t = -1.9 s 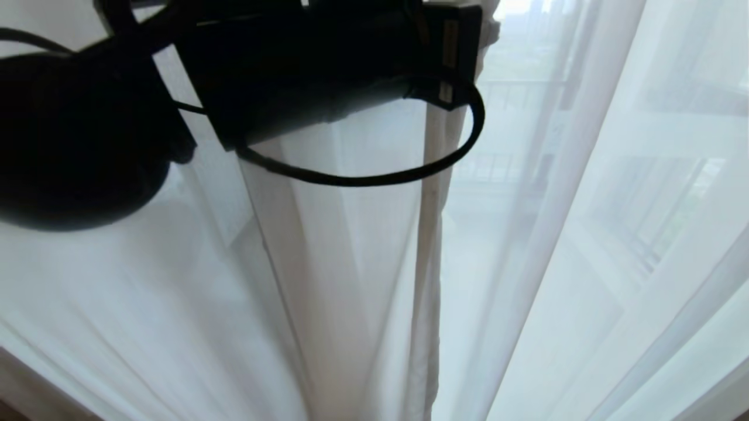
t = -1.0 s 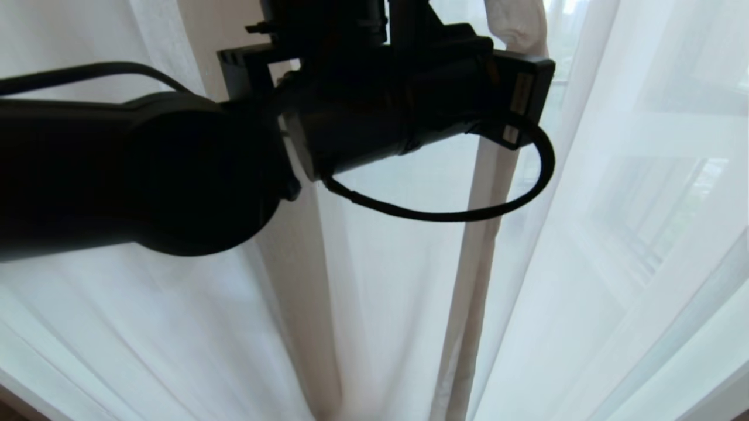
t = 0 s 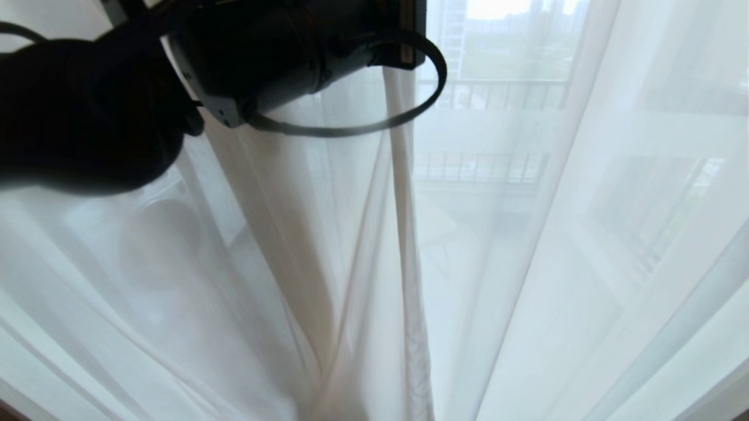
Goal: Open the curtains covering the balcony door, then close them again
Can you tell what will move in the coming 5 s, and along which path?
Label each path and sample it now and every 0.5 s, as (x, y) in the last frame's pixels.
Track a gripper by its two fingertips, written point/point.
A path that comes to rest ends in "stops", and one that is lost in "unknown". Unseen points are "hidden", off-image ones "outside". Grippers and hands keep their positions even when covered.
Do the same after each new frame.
white sheer curtain: (208, 228) (167, 234) (135, 234) (114, 236) (109, 238) (101, 246) (91, 257) (83, 269) (80, 274) stops
left gripper: (404, 0)/(398, 0) (281, 8)/(277, 9) (233, 119)/(235, 128) (200, 150)/(202, 160) (169, 140)/(209, 152) (105, 150)/(192, 162) (49, 180)/(133, 190) (7, 256)/(39, 262) outside outside outside

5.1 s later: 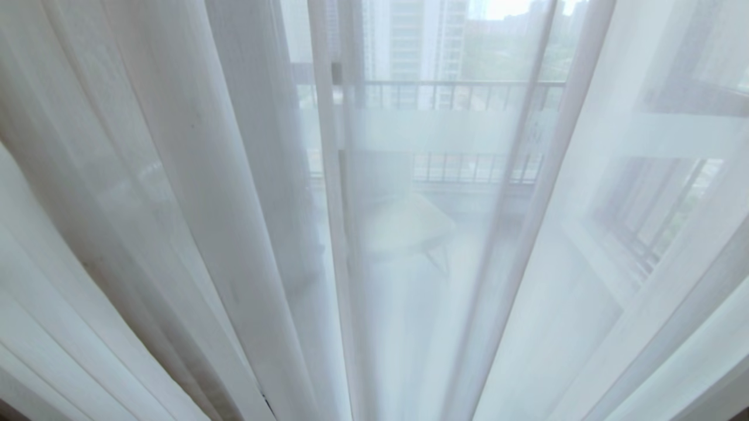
white sheer curtain: (80, 275) (80, 275) (80, 275) (80, 275) (80, 275) (80, 275) (80, 275) (80, 275) (74, 292) (64, 324) (55, 351)
brown blackout curtain: hidden hidden hidden hidden hidden hidden hidden hidden hidden (726, 400) (717, 388)

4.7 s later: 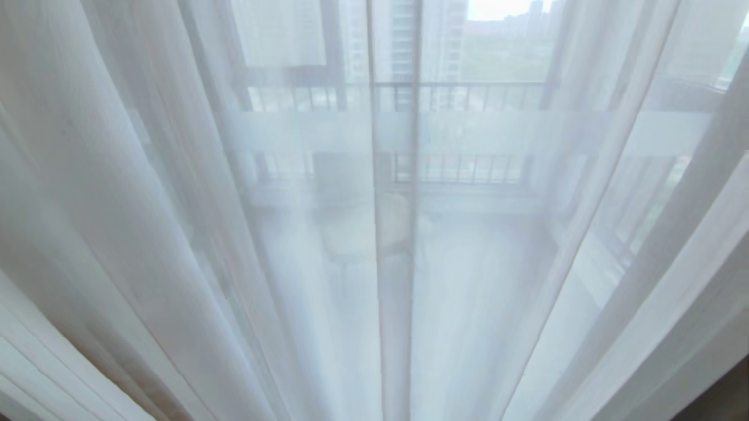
white sheer curtain: (58, 341) (52, 359) (48, 371) stops
brown blackout curtain: (726, 400) (709, 377) (700, 363) stops

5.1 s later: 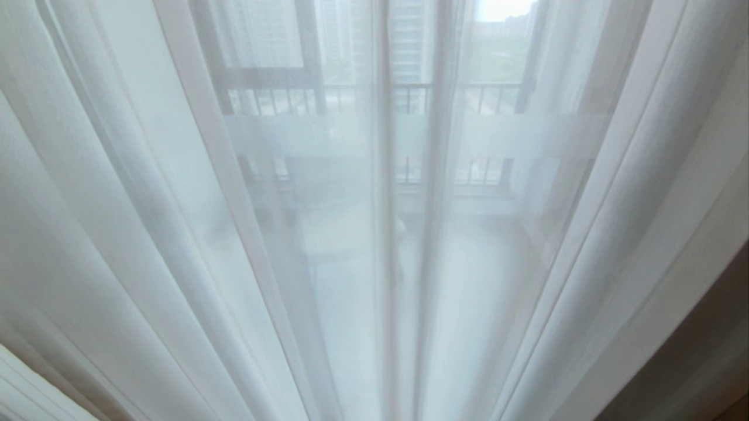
brown blackout curtain: (699, 360) (699, 360) (699, 360) (699, 360) (699, 360) (699, 360) (699, 360) (699, 360) (701, 364) (709, 380) (708, 384)

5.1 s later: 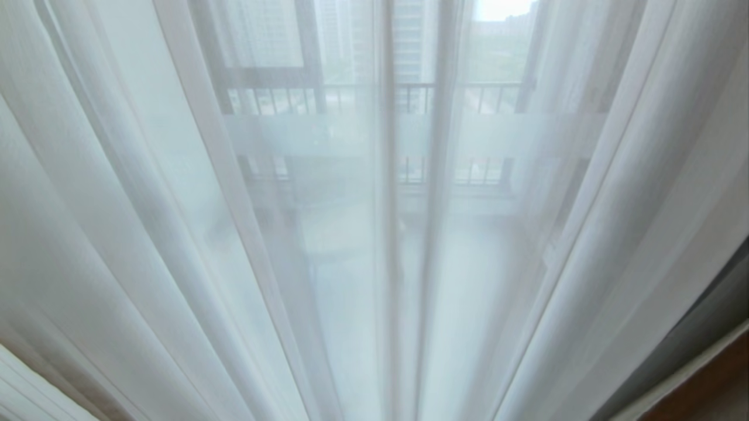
brown blackout curtain: (707, 384) (705, 380) (701, 369) (692, 348) (683, 326) (672, 296) (658, 266) (646, 248) (628, 240) (613, 234) (604, 231)
right gripper: outside outside outside outside outside outside (685, 145)/(694, 129) (635, 167)/(645, 152) (597, 177)/(606, 161) (553, 182)/(562, 167) (526, 181)/(536, 165)

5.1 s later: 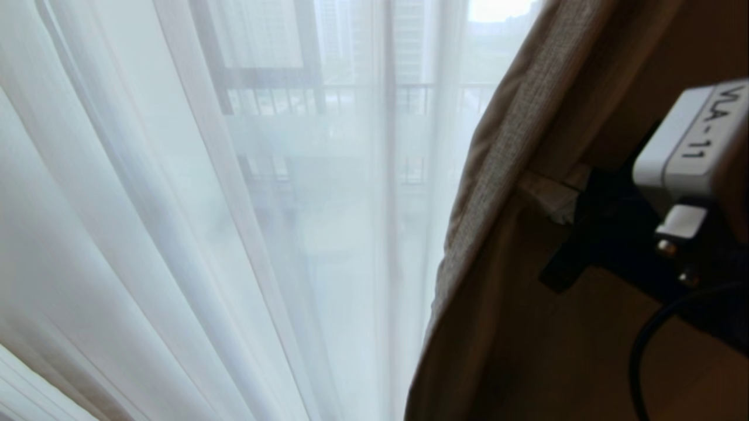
brown blackout curtain: (602, 230) (590, 227) (578, 223) (567, 220) (557, 220) (551, 219) (562, 223) (590, 240) (632, 277) (681, 343) (706, 382)
right gripper: (520, 180)/(529, 165) (490, 193)/(500, 177) (459, 207)/(470, 190) (431, 221)/(442, 203) (405, 237)/(417, 218) (380, 248)/(391, 231) (401, 239)/(412, 223) (479, 209)/(490, 195) (605, 164)/(616, 150) outside outside

